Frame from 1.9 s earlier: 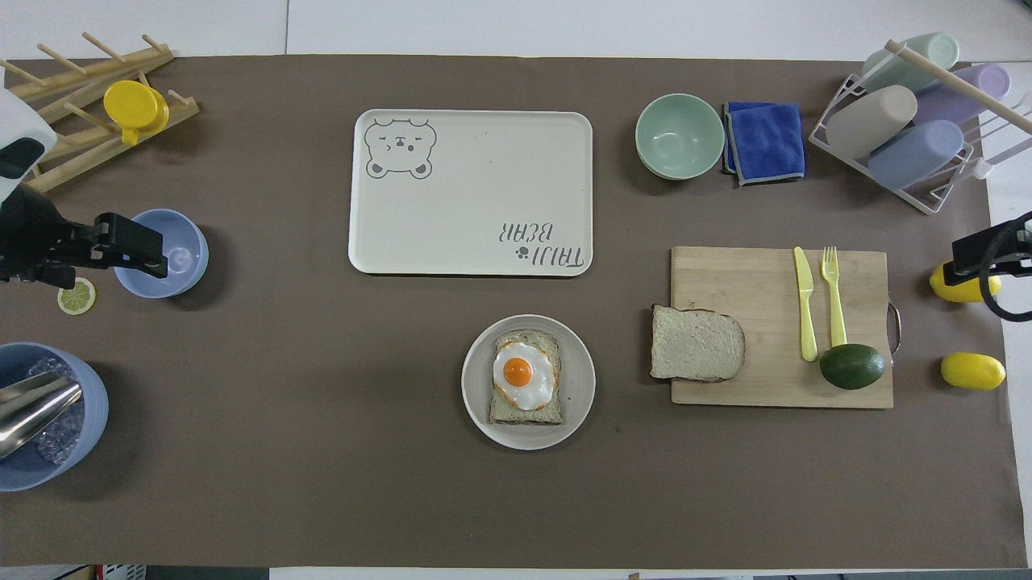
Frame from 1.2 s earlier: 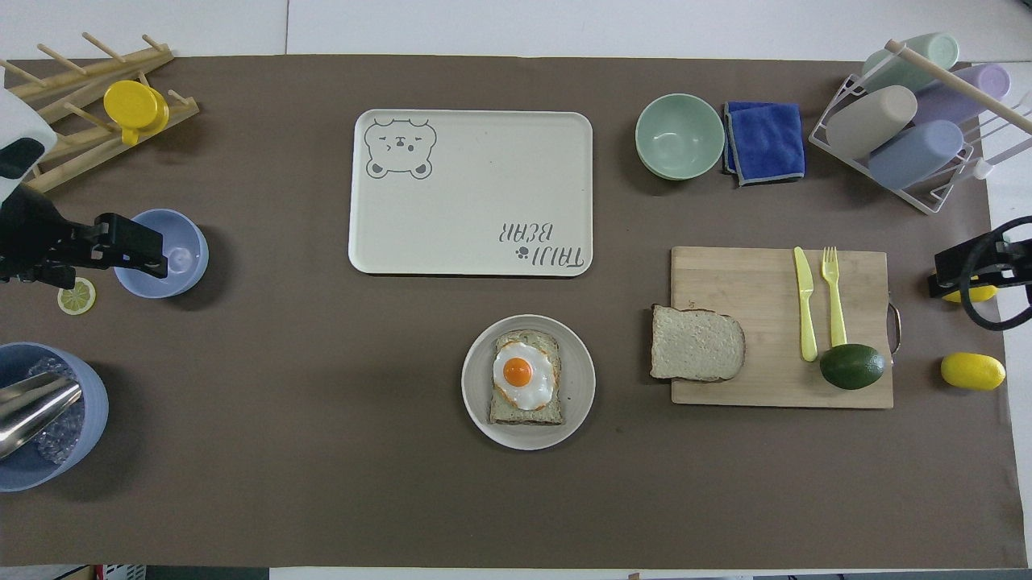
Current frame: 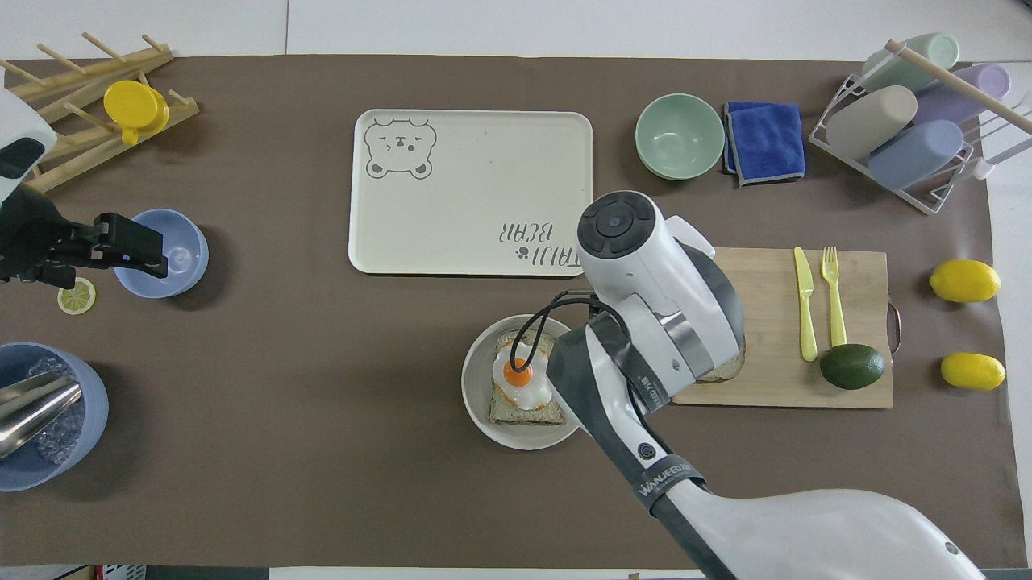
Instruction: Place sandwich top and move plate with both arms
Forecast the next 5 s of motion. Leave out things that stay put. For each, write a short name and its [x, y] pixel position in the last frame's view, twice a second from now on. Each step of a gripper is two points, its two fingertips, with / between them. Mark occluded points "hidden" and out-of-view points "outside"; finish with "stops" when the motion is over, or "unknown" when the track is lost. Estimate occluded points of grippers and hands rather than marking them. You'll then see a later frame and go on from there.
plain bread slice: [697, 345] [697, 345] [699, 346] [697, 345] [625, 349] [534, 359] [529, 366] hidden [529, 366] stops
robot's left gripper: [157, 266]/[68, 277] [157, 266]/[68, 277] [157, 266]/[68, 277] [157, 266]/[68, 277] [157, 266]/[68, 277] [157, 266]/[68, 277] [157, 266]/[69, 277] [155, 267]/[66, 279] [186, 277]/[101, 286] [350, 341]/[277, 346] [452, 370]/[390, 371]
robot's right gripper: [681, 325]/[619, 322] [684, 339]/[627, 339] [682, 343]/[638, 345] [666, 344]/[653, 345] [596, 350]/[591, 351] [521, 358]/[516, 359] [501, 374]/[492, 375] [545, 340]/[484, 341] [749, 257]/[670, 243] [922, 253]/[826, 247] [989, 264]/[894, 264]

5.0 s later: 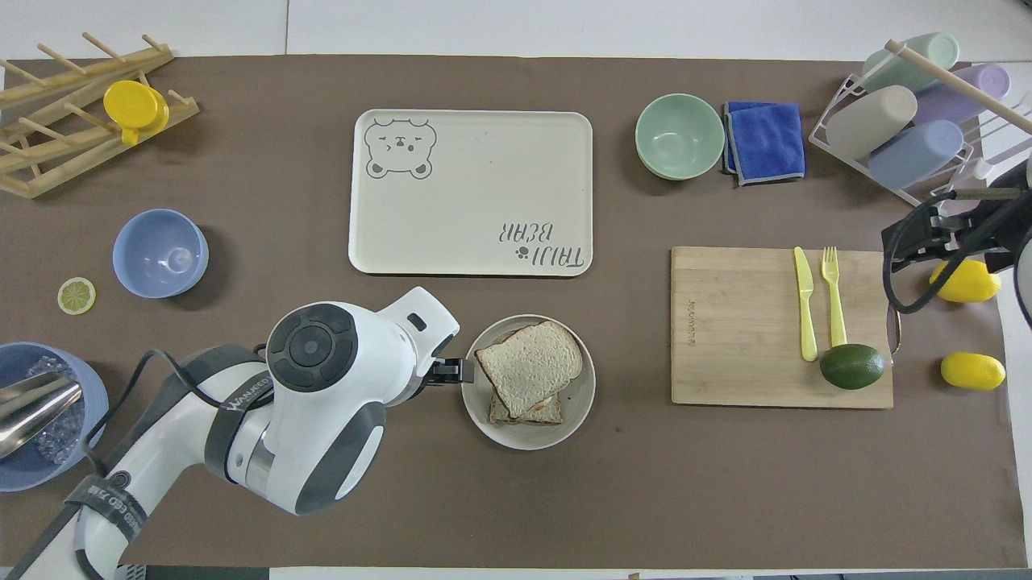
plain bread slice: [529, 366] [529, 366] [529, 366] [529, 366] [532, 366] [535, 372] [523, 335] [494, 245] [486, 184] [487, 163] [485, 165]
round white plate: [527, 382] [527, 382] [527, 382] [527, 382] [527, 382] [529, 385] [515, 351] [491, 265] [485, 207] [487, 182] [485, 184]
bread slice with fried egg: [526, 379] [526, 379] [526, 379] [526, 379] [526, 379] [526, 383] [513, 349] [488, 265] [482, 207] [485, 184] [482, 186]
robot's left gripper: [454, 370]/[393, 371] [477, 387]/[424, 387] [481, 393]/[443, 394] [482, 394]/[453, 396] [479, 396]/[466, 397] [473, 389]/[469, 390] [453, 357]/[450, 357] [422, 282]/[419, 283] [423, 217]/[420, 218] [428, 202]/[426, 203] [426, 201]/[424, 203]
robot's right gripper: [991, 265]/[896, 265] [1018, 277]/[925, 277] [1030, 283]/[939, 281] [1030, 282]/[938, 280] outside/[970, 277] outside/[994, 282] outside/[999, 280] outside/[986, 278] outside/[983, 280] outside/[976, 284] outside/[975, 284]

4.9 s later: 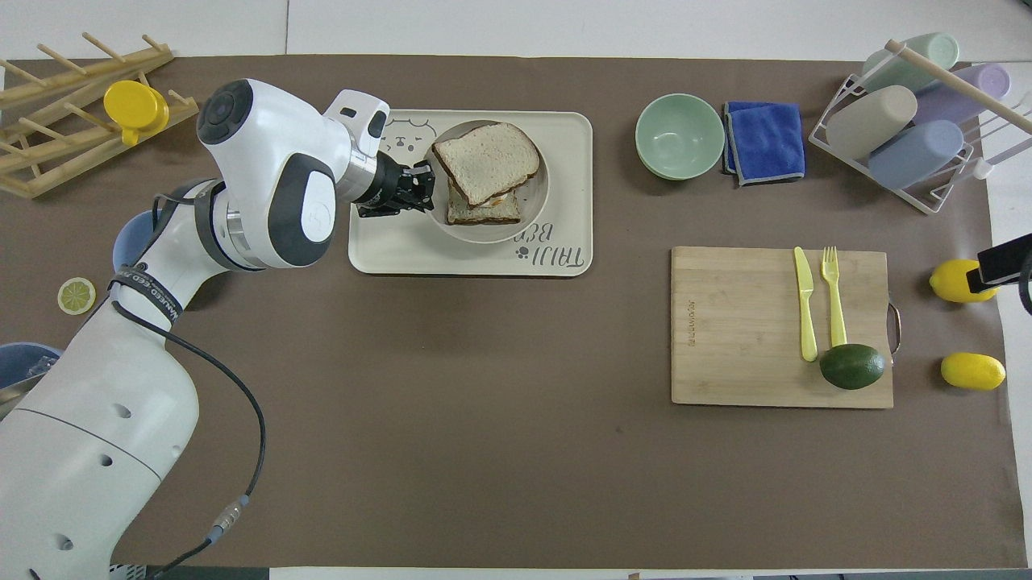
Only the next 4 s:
robot's left gripper: [427, 199]/[424, 201] [423, 203]/[414, 207] [397, 170]/[348, 192] [299, 167]/[232, 187] [197, 227]/[108, 246] [163, 312]/[64, 321] [152, 283]/[58, 295] [154, 269]/[62, 281] [173, 275]/[88, 287]

